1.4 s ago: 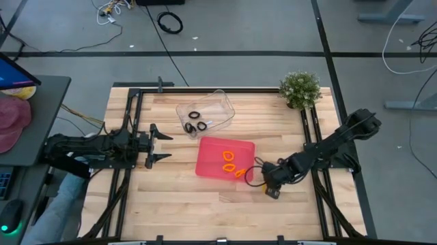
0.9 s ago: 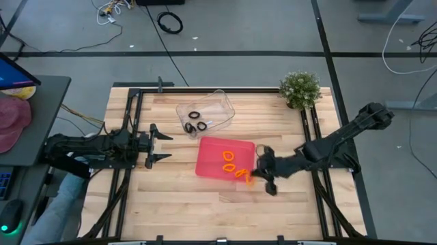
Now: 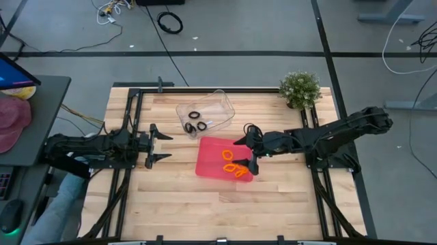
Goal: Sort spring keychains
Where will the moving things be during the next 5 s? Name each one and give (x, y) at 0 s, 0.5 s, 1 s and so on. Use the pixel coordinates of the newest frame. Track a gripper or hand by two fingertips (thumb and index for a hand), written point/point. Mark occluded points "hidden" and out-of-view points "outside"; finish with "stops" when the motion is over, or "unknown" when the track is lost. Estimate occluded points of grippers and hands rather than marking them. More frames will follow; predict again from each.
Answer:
robot's right gripper: (233, 161)/(234, 144) (234, 161)/(235, 145) (261, 144)/(259, 128) (270, 144)/(270, 129) stops

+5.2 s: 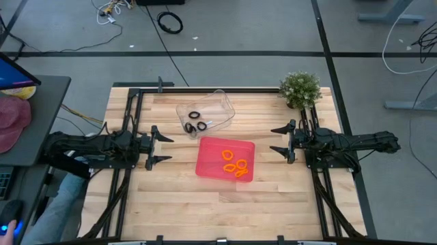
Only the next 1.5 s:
human hand: (14, 221)/(0, 218) (15, 220)/(1, 215) (17, 218)/(2, 212) (18, 217)/(3, 208)

